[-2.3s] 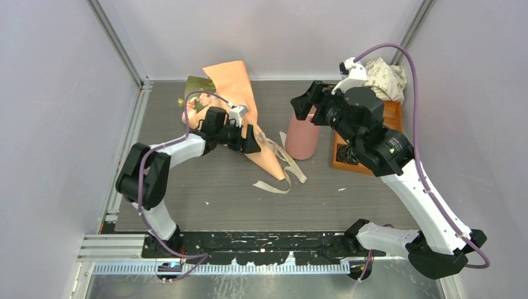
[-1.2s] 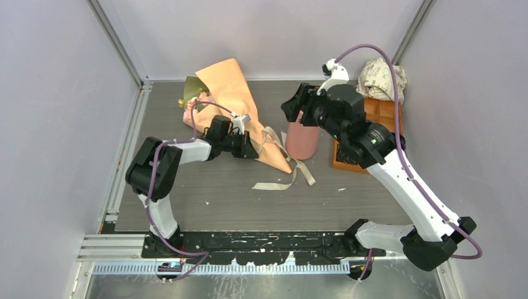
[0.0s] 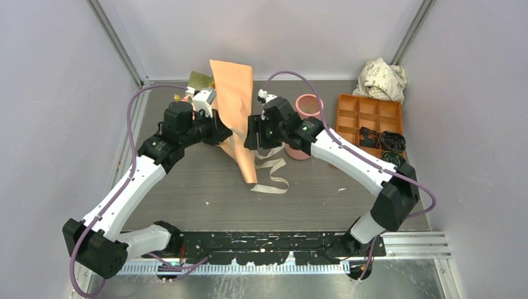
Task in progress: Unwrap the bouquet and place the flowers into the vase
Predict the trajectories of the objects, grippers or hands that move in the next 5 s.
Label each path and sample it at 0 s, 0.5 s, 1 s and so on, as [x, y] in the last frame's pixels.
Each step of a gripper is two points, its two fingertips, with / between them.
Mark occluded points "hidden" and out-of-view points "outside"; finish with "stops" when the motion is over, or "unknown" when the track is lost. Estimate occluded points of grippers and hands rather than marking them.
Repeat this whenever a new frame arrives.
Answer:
orange and green wrapping paper: [231, 116] [228, 116] [227, 122] [226, 129] [233, 131] [241, 131] [242, 132] [239, 135] [234, 139] stops
cream ribbon: [266, 166] [250, 167] [211, 174] [172, 182] [169, 191] [175, 198] stops
robot's left gripper: [231, 131]/[232, 131] [218, 122]/[219, 122] [171, 106]/[172, 106] [84, 122]/[86, 121] [104, 124]/[120, 114] [121, 122]/[135, 107] [141, 133]/[147, 120] [137, 128]/[144, 116] [137, 128]/[144, 116] [145, 129]/[150, 117] [149, 129]/[155, 116]
robot's right gripper: [246, 145]/[261, 143] [237, 135]/[250, 133] [240, 136]/[254, 133] [243, 139]/[256, 136] [238, 129]/[253, 126] [225, 134]/[240, 130] [221, 142]/[228, 141] [203, 159]/[203, 159] [198, 181]/[201, 180] [199, 174]/[213, 168] [215, 126]/[238, 118]

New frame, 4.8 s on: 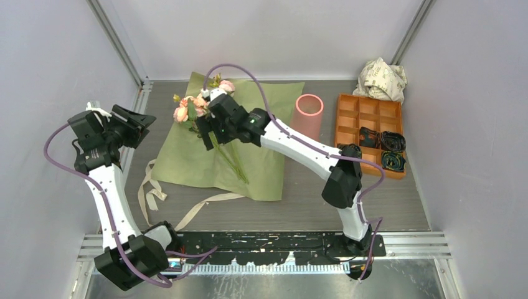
peach rose stem with bud: [217, 126] [217, 126] [217, 126] [217, 126] [221, 129] [231, 139] [236, 149] stops
pale pink rose stem: [224, 124] [224, 124] [224, 124] [223, 124] [226, 127] [236, 137] [244, 148] stops
small pink rose stem: [229, 118] [229, 118] [229, 118] [229, 119] [231, 122] [240, 131] [248, 139] stops
robot's left gripper: [148, 129]/[153, 117] [152, 126]/[157, 115] [157, 130]/[161, 119] [158, 131]/[162, 120] [170, 132]/[176, 123] [182, 135]/[188, 126] [186, 137]/[193, 129] [180, 140]/[188, 132] stops
robot's right gripper: [207, 141]/[229, 130] [225, 129]/[245, 125] [220, 151]/[236, 148] [222, 154]/[232, 153] [231, 154]/[232, 154] [243, 164]/[246, 163] [241, 160]/[252, 156] [221, 155]/[230, 152] [218, 161]/[228, 157] [214, 164]/[225, 159] [211, 162]/[222, 157]

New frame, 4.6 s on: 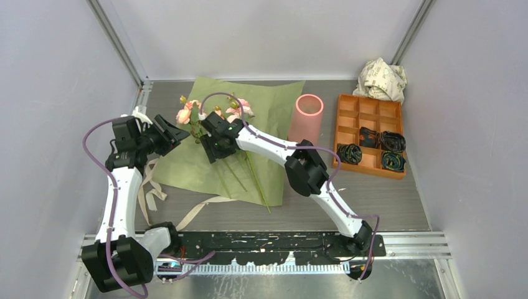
peach rose stem with two blooms: [205, 136] [206, 136] [207, 136] [211, 145] [215, 153] [217, 157] [217, 157] [215, 156] [206, 138] [196, 81] [233, 28]
pink rose stem with two blooms: [209, 140] [210, 141] [211, 141] [214, 149] [216, 157] [217, 160] [217, 160] [216, 161] stops
robot's left gripper: [180, 141]/[188, 133] [181, 142]/[188, 134] [181, 144]/[189, 135] [183, 144]/[191, 136] [202, 150]/[210, 144] [207, 163]/[214, 157] [213, 164]/[218, 160] [213, 162]/[215, 160] [207, 140]/[208, 139] [200, 96]/[201, 95] [238, 27]/[239, 27]
robot's right gripper: [211, 162]/[223, 157] [212, 162]/[222, 158] [220, 160]/[221, 160] [231, 171]/[231, 171] [230, 175]/[246, 167] [249, 142]/[269, 136] [258, 149]/[276, 144] [256, 148]/[274, 144] [256, 150]/[273, 145] [261, 146]/[278, 142] [292, 134]/[319, 132]

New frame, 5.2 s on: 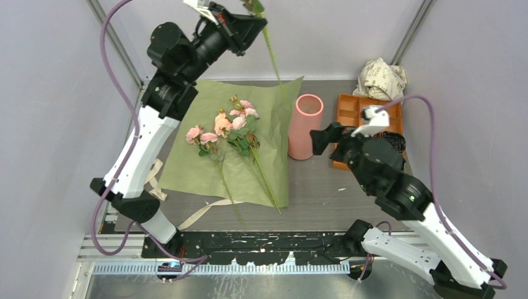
peach rose stem with two blooms: [261, 17] [289, 28] [307, 42] [312, 59] [314, 65] stops
pink rose stem with two blooms: [214, 164] [214, 164] [214, 164] [214, 164] [214, 164] [214, 164] [214, 164] [214, 164] [215, 162] [216, 156] [229, 95]
robot's left gripper: [263, 17]/[264, 18] [301, 17]/[302, 17] [308, 60]/[310, 61] [303, 71]/[312, 76] [254, 83]/[266, 86] [161, 101]/[176, 98] [129, 121]/[144, 115] [131, 123]/[148, 117] [129, 127]/[145, 121] stops
robot's right gripper: [311, 130]/[338, 131] [330, 133]/[357, 137] [333, 133]/[360, 138] [329, 134]/[356, 139] [302, 126]/[330, 126] [218, 135]/[242, 126] [209, 171]/[226, 164] [209, 173]/[222, 167] [218, 167]/[222, 165] [220, 165]/[222, 164] [222, 107]/[224, 106]

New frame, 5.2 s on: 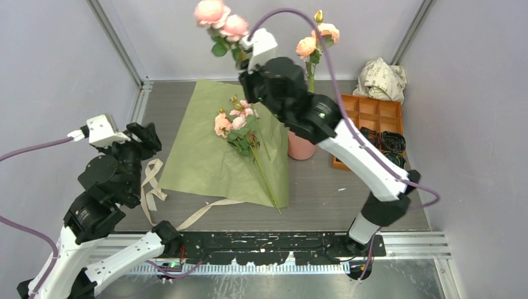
pink rose stem with two blooms: [238, 55] [311, 33] [330, 24] [319, 31] [296, 47] [293, 66] [295, 85] stops
robot's left gripper: [133, 128]/[153, 121] [154, 122]/[174, 118] [173, 120]/[193, 117] [175, 120]/[195, 117] [179, 120]/[199, 117] [185, 119]/[205, 117] [202, 119]/[230, 118] [220, 120]/[242, 112] [232, 148]/[241, 142] [236, 162]/[243, 157] [239, 159]/[246, 154]
robot's right gripper: [240, 77]/[243, 76] [306, 39]/[310, 39] [340, 22]/[344, 22] [317, 31]/[320, 31] [295, 63]/[297, 62] [286, 85]/[311, 74] [308, 74]/[340, 69] [311, 70]/[341, 71] [287, 97]/[313, 99] [286, 100]/[312, 102] [285, 101]/[310, 102]

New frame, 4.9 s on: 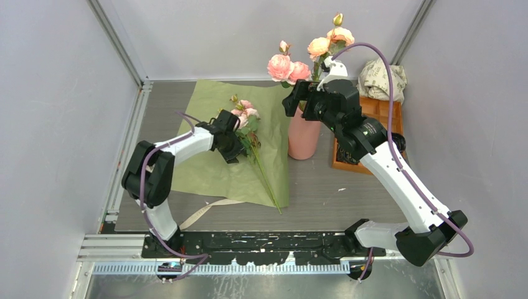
peach rose stem with bud: [242, 151] [242, 151] [241, 151] [231, 138] [210, 111] [215, 115] [223, 157] [223, 157] [221, 156] stops
pale pink rose stem: [252, 149] [252, 149] [252, 149] [244, 144] [228, 133] [226, 137] [233, 161] stops
robot's left gripper: [239, 161]/[245, 155] [239, 160]/[246, 155] [242, 161]/[248, 156] [239, 152]/[240, 152] [213, 127]/[214, 126] [220, 126]/[224, 125] [222, 122]/[228, 120] [217, 137]/[227, 135] [219, 139]/[227, 137] [212, 141]/[218, 139] [216, 139]/[217, 139]
robot's right gripper: [285, 101]/[310, 102] [285, 101]/[310, 102] [285, 101]/[310, 103] [286, 101]/[311, 103] [286, 101]/[311, 102] [286, 101]/[311, 103] [283, 104]/[308, 105] [256, 135]/[279, 131] [257, 140]/[280, 136] stops

